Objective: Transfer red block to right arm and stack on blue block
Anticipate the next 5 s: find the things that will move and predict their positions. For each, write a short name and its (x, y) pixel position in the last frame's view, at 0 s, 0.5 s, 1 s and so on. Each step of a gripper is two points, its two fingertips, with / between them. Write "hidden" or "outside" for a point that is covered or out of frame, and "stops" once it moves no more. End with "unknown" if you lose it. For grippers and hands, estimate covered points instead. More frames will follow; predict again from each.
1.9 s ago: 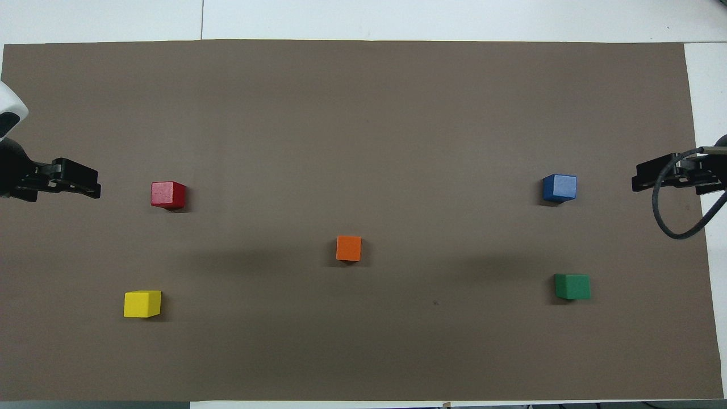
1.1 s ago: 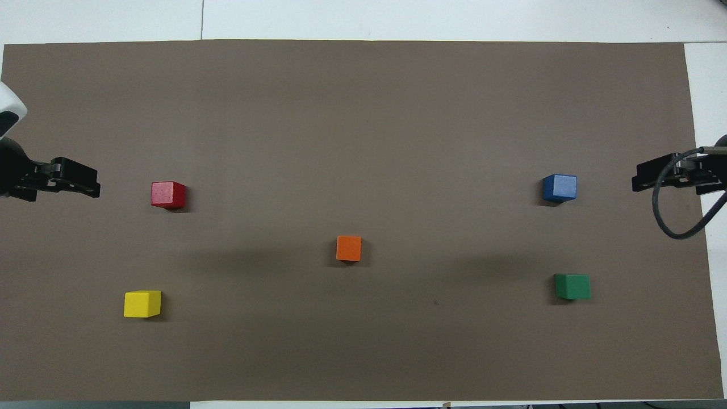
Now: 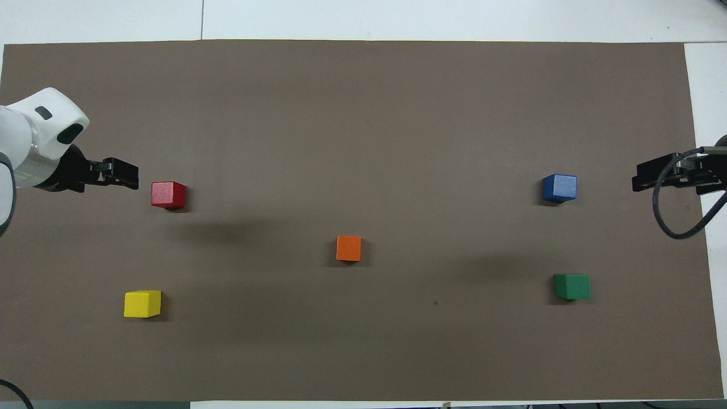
red block: (168, 194) (168, 194) (168, 194) (168, 194) (168, 194) (170, 196) (179, 181) (201, 163) (233, 150) (273, 151) (317, 156)
robot's left gripper: (131, 181)/(80, 184) (156, 186)/(109, 188) (171, 191)/(127, 192) (183, 190)/(142, 192) (184, 190)/(144, 192) (178, 192)/(156, 195) (185, 171)/(167, 186) (206, 147)/(199, 174) (226, 126)/(230, 156) (266, 140)/(273, 169) (317, 140)/(328, 167)
robot's right gripper: (697, 188)/(637, 184) (697, 188)/(637, 184) (697, 188)/(637, 184) (673, 186)/(616, 185) (594, 182)/(557, 175) (524, 173)/(516, 149) (492, 167)/(513, 128) (462, 162)/(497, 129) (434, 159)/(474, 128) (401, 169)/(437, 147) (383, 176)/(416, 162)

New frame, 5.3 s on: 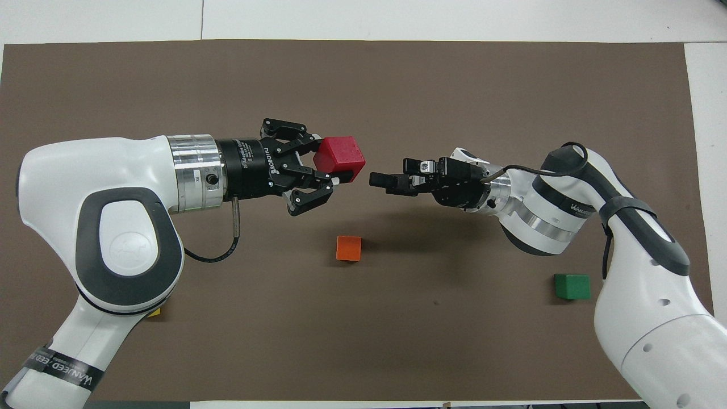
red block: (340, 158) (355, 171) (357, 182) (354, 183) (355, 183) (360, 174) (364, 162) (407, 145) (492, 145) (567, 149) (597, 148)
robot's left gripper: (337, 143)/(350, 171) (354, 153)/(362, 185) (357, 163)/(361, 197) (356, 164)/(359, 197) (356, 164)/(360, 196) (346, 150)/(352, 207) (295, 140)/(301, 196) (238, 155)/(236, 210) (193, 183)/(177, 232) (167, 201)/(133, 235) (144, 214)/(104, 231)
robot's right gripper: (371, 177)/(402, 165) (348, 178)/(374, 171) (346, 178)/(372, 172) (348, 173)/(363, 169) (349, 172)/(364, 169) (354, 166)/(368, 163) (361, 152)/(372, 148) (406, 138)/(409, 131) (501, 137)/(494, 130) (585, 139)/(562, 136) (618, 132)/(588, 134)

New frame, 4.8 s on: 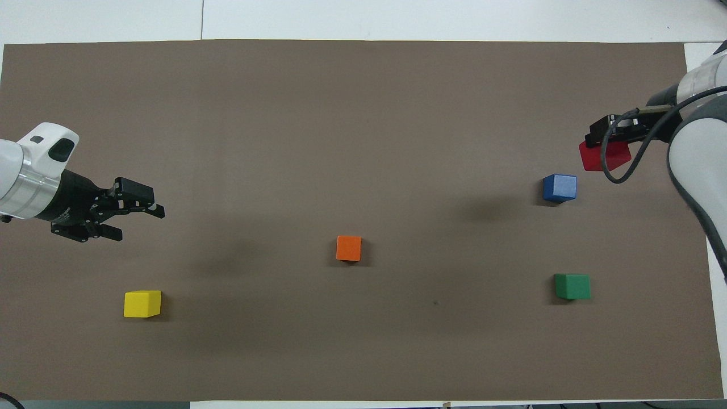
red block: (604, 153) (589, 148) (580, 170) (582, 185) (574, 184) stops
robot's left gripper: (157, 211)/(117, 232) (124, 218)/(76, 230) (95, 213)/(39, 221) (92, 201)/(32, 207) (84, 206)/(24, 212) (85, 216)/(26, 221) (88, 215)/(29, 220) (89, 215)/(30, 219) (86, 214)/(27, 219) (87, 214)/(27, 219) (100, 207)/(42, 210)
robot's right gripper: (619, 139)/(590, 141) (595, 131)/(567, 134) (590, 157)/(564, 159) (596, 174)/(570, 174) (589, 174)/(563, 172) (587, 173)/(562, 172) (587, 174)/(562, 172) (597, 176)/(555, 173) (613, 173)/(567, 170) (663, 192)/(607, 189) (678, 195)/(619, 191)

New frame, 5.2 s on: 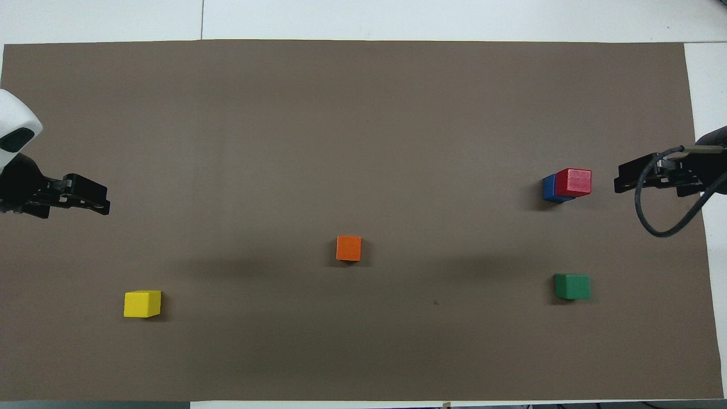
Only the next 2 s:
robot's right gripper: (678, 190)/(619, 186) (684, 188)/(624, 185) (686, 188)/(626, 185) (692, 187)/(631, 185) (693, 187)/(632, 185)

